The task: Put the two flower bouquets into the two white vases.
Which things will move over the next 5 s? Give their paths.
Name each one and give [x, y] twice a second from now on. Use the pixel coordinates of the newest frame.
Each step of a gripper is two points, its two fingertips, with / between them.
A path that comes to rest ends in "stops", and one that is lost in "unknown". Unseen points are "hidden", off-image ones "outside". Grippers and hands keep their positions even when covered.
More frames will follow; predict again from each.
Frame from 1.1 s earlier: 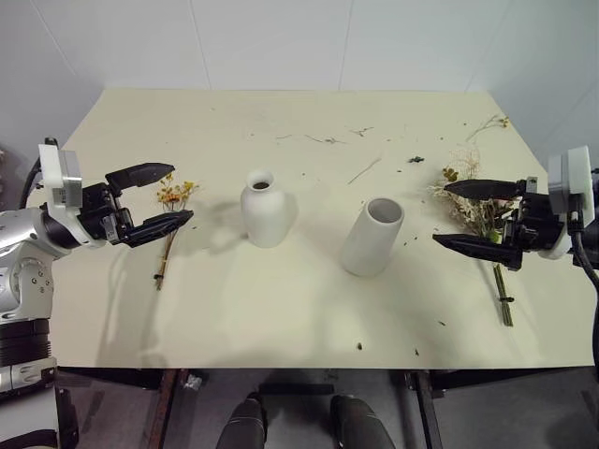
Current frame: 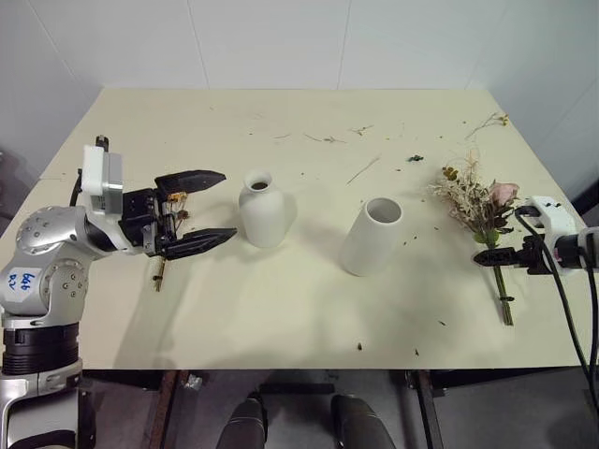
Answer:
large bouquet with pink roses: [481, 218] [477, 184] [487, 80] [490, 31] [434, 71] [399, 102] [402, 114] stops
small bouquet with yellow flowers: [172, 221] [172, 221] [172, 221] [172, 221] [172, 221] [172, 221] [172, 221] [175, 221] [180, 209] [175, 48] [236, 44]
left gripper: [226, 177]/[237, 230] [218, 175]/[230, 229] [221, 176]/[231, 225] [216, 175]/[229, 219] [205, 172]/[224, 213] [186, 184]/[204, 214] [179, 237]/[174, 243] [188, 250]/[182, 255] [175, 238]/[172, 243] [190, 106]/[194, 111] [250, 100]/[254, 105]
right gripper: [474, 257]/[477, 261] [475, 230]/[478, 233] [466, 140]/[466, 144] [447, 80]/[439, 85] [407, 130]/[396, 140] [422, 146]/[405, 177] [443, 180]/[440, 233] [425, 186]/[427, 243] [418, 186]/[417, 245] [412, 189]/[405, 240] [407, 182]/[396, 230]

